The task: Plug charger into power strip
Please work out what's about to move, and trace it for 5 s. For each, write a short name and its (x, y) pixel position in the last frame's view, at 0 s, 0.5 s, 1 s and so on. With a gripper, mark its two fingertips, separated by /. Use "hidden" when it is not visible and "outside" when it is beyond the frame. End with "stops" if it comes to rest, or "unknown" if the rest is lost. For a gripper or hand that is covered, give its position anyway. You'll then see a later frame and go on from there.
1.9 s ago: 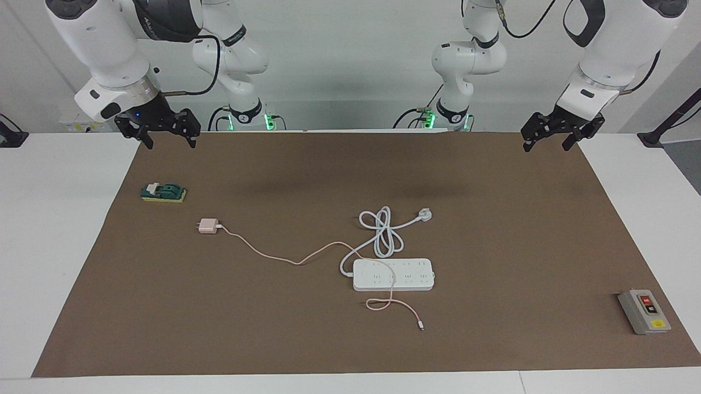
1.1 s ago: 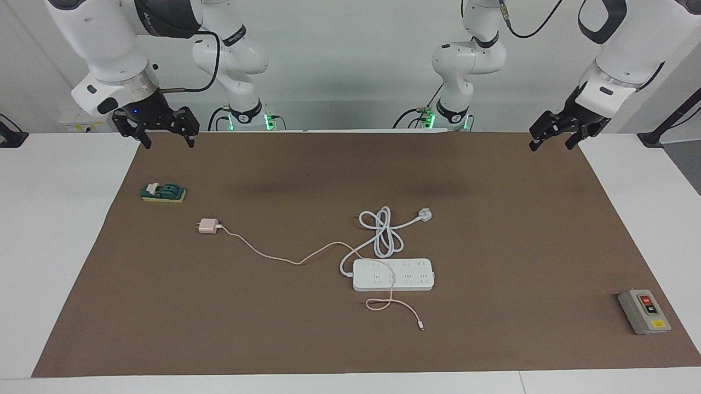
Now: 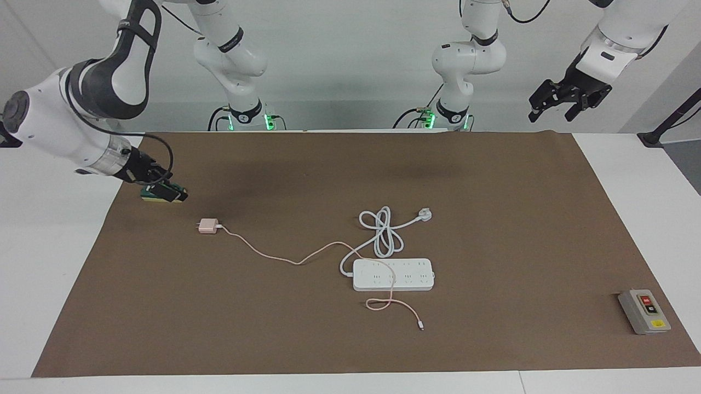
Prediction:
pink charger with cable: (208, 225) (208, 225) (208, 225) (208, 225) (209, 225) (214, 222) (232, 219) (284, 204) (339, 195) (374, 196) (384, 199)
robot's left gripper: (534, 119)/(567, 118) (532, 120)/(563, 122) (511, 155)/(527, 169) (498, 175)/(505, 192) (492, 180)/(492, 198) (475, 188)/(475, 209) (468, 190)/(467, 211) (443, 186)/(442, 209) (418, 189)/(419, 213) (408, 188)/(407, 210) (406, 188)/(404, 208)
robot's right gripper: (171, 178)/(185, 197) (187, 195)/(191, 220) (200, 209)/(199, 235) (205, 211)/(204, 236) (210, 214)/(209, 235) (212, 219)/(211, 231) (227, 217)/(227, 230) (276, 198)/(278, 213) (340, 191)/(343, 205) (373, 192)/(376, 206) (379, 195)/(382, 209)

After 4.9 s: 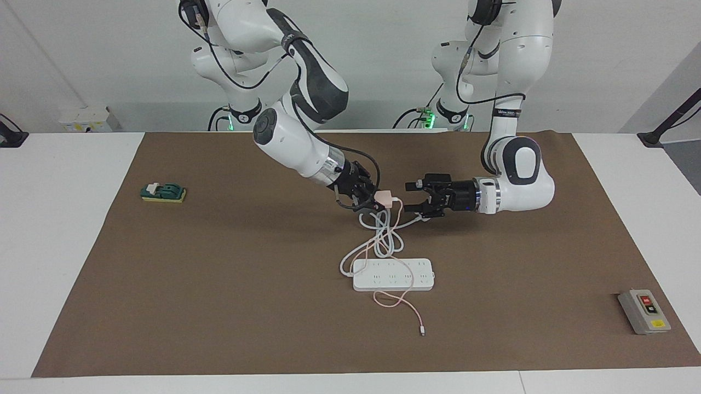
pink charger with cable: (383, 198) (385, 200) (386, 201) (388, 200) (393, 196) (427, 204) (454, 234) (444, 257) (438, 258) (426, 255) (420, 253)
robot's left gripper: (407, 188)/(406, 209) (390, 187)/(389, 208) (387, 191)/(388, 210) (384, 194)/(384, 204) (389, 193)/(389, 200) (429, 199)/(432, 207) (458, 228)/(466, 236) (443, 255)/(450, 263) (438, 257)/(441, 265) (426, 254)/(429, 261) (419, 252)/(422, 260)
robot's right gripper: (379, 195)/(382, 209) (380, 195)/(383, 209) (380, 195)/(384, 209) (381, 194)/(384, 208) (385, 191)/(388, 206) (370, 188)/(372, 219) (287, 176)/(299, 202) (203, 170)/(237, 175) (177, 147)/(216, 149) (175, 145)/(213, 148) (170, 146)/(209, 147)

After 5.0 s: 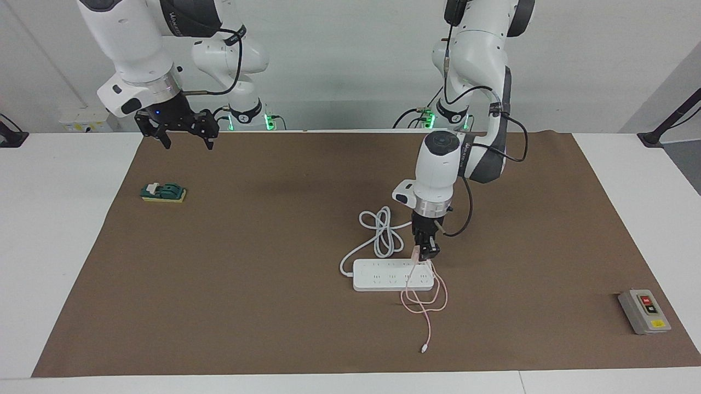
pink charger with cable: (419, 253) (432, 257) (437, 258) (429, 256) (424, 255) stops
robot's left gripper: (419, 252)/(422, 260) (431, 255)/(434, 263) (437, 257)/(440, 264) (428, 255)/(431, 262) (422, 253)/(426, 261) (421, 253)/(424, 261) stops

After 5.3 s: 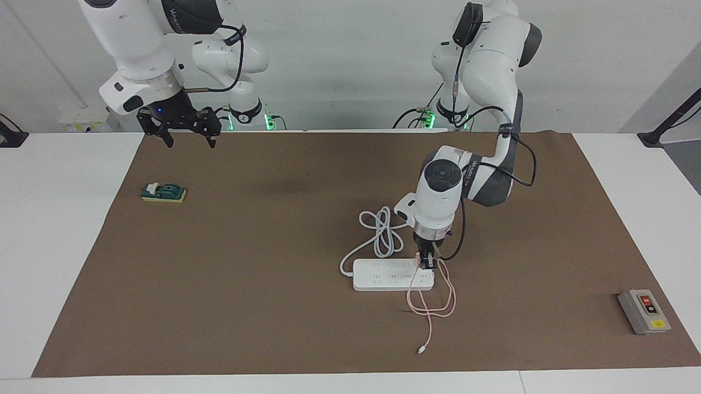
robot's left gripper: (422, 257)/(423, 266) (417, 258)/(419, 269) (426, 239)/(434, 268) (483, 191)/(506, 219) (535, 146)/(575, 162) (547, 155)/(584, 149) (543, 153)/(575, 141) (541, 149)/(576, 143) (537, 143)/(573, 139) stops

